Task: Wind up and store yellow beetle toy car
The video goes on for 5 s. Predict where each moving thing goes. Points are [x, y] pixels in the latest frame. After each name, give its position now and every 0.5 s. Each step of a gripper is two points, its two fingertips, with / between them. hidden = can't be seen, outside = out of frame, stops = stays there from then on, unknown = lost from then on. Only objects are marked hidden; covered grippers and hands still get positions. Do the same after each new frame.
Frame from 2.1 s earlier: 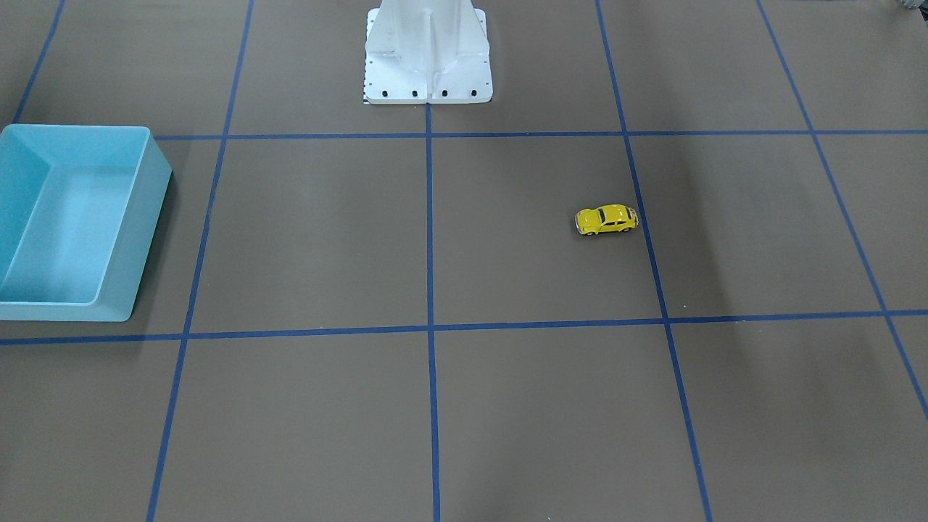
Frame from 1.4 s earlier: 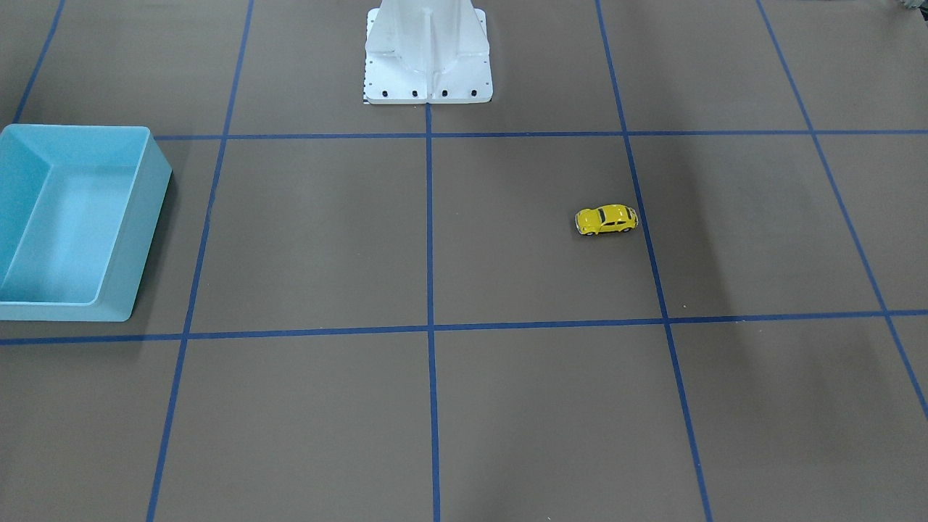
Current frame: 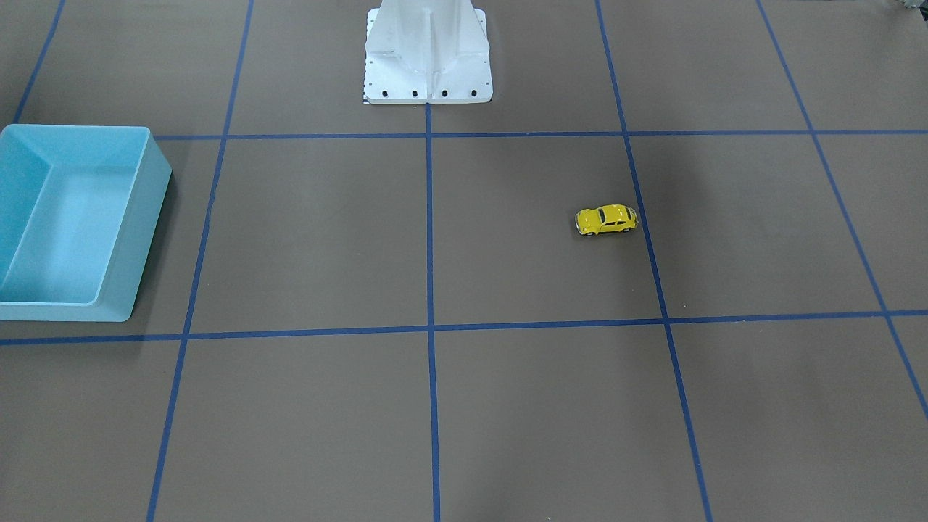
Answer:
robot's left gripper: outside [861, 229]/[807, 206] [732, 221]/[689, 181] [661, 215]/[628, 171] [614, 208]/[594, 164] [604, 211]/[593, 170] [597, 225]/[585, 184] [600, 236]/[585, 197] [599, 240]/[583, 200] [592, 242]/[578, 207] [589, 239]/[579, 213]

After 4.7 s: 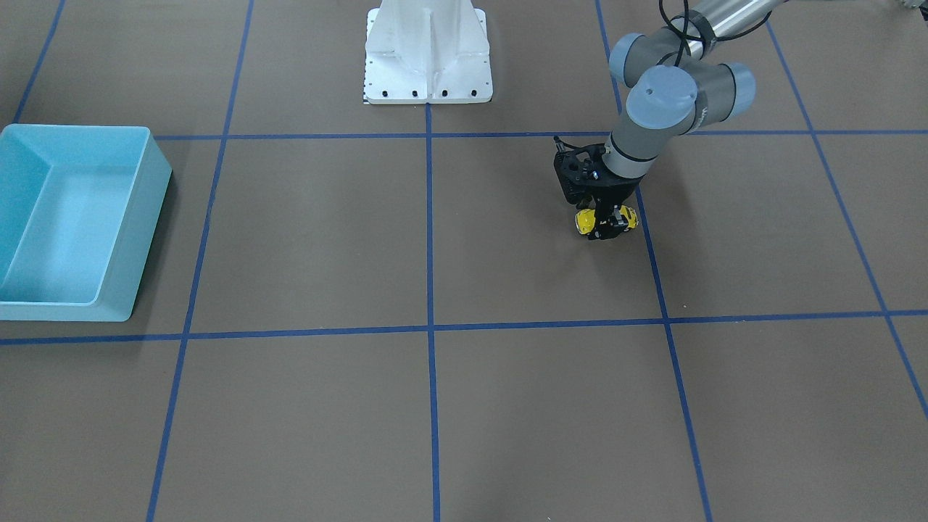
robot's left gripper: [590, 240]/[579, 211] [588, 237]/[579, 213] [584, 229]/[576, 207] [576, 225]/[572, 203] [576, 229]/[572, 208] [573, 235]/[569, 214] [580, 236]/[575, 215] [581, 236]/[576, 215] [583, 236]/[578, 215] [586, 236]/[582, 214] [591, 235]/[586, 213]

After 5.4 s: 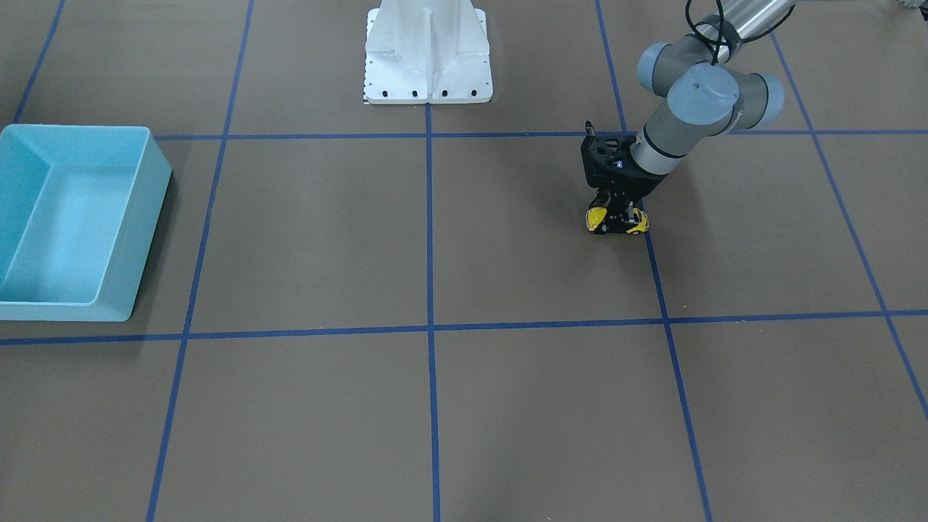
yellow beetle toy car: [616, 219] [621, 218] [625, 218] [631, 218] [637, 218] [645, 217] [590, 213] [505, 210] [440, 207] [382, 206] [323, 204]
robot's left gripper: [595, 234]/[591, 213] [601, 233]/[596, 211] [604, 231]/[600, 210] [607, 231]/[603, 209] [612, 231]/[607, 210] [624, 230]/[619, 209] [631, 231]/[624, 203] [638, 235]/[628, 196] [653, 240]/[641, 200] [703, 259]/[681, 218] [818, 275]/[777, 235]

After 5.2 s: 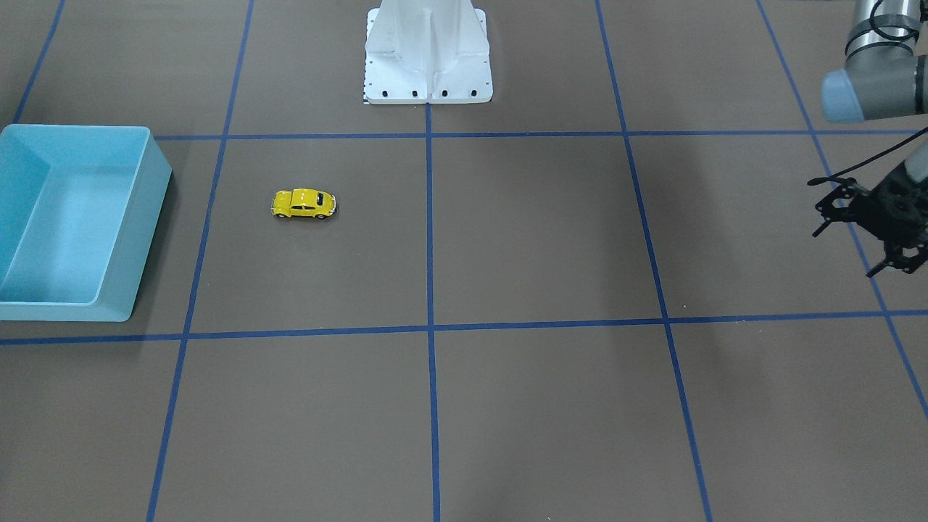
yellow beetle toy car: [304, 203] [304, 203] [304, 203] [304, 203] [304, 203] [304, 203] [304, 203] [304, 203] [306, 202] [311, 194] [317, 187]
robot's left gripper: [862, 274]/[813, 237] outside/[917, 232] outside stops
robot's right gripper: outside outside [58, 171]/outside [207, 151]/[167, 198] [266, 162]/[238, 206] [294, 164]/[272, 205] [305, 171]/[285, 212] [311, 179]/[293, 220] [314, 183]/[298, 224] [316, 186]/[301, 226] [320, 193]/[311, 214]

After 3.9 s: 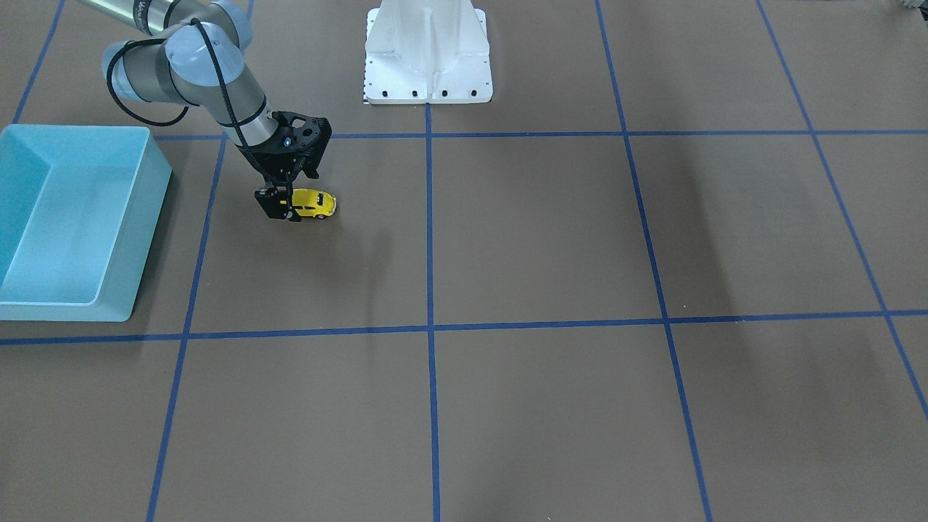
yellow beetle toy car: [304, 203] [310, 196] [316, 188] [314, 181] [282, 171] [199, 156] [105, 139] [43, 165] [37, 196] [50, 219] [64, 226]
robot's right gripper: [313, 183]/[297, 223] [316, 186]/[301, 226] [320, 191]/[308, 218] [330, 174]/[321, 196] [299, 167]/[286, 192] [214, 129]/[200, 155] [115, 124]/[102, 150] [40, 155]/[31, 180] [29, 195]/[21, 220] [56, 212]/[48, 237] [67, 221]/[60, 245]

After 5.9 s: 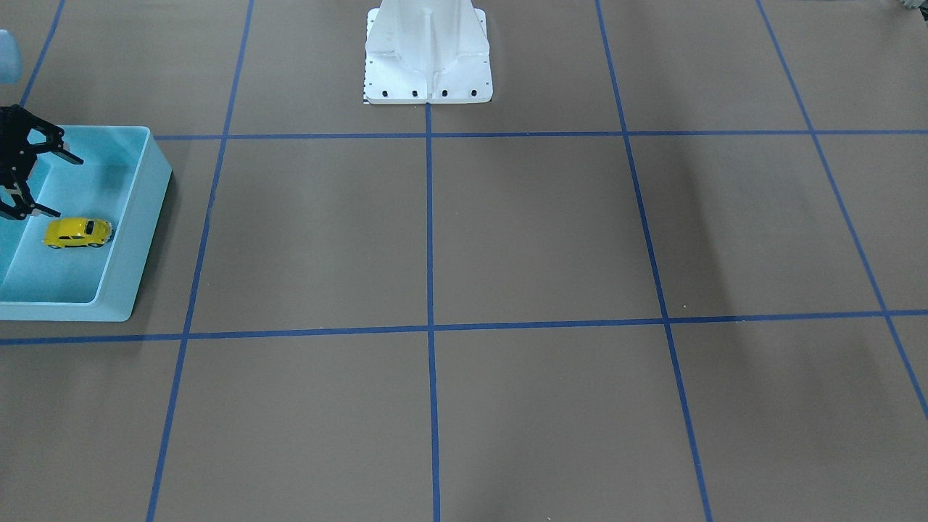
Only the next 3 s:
robot's right gripper: [75, 172]/[54, 222] [1, 173]/outside outside outside outside stops

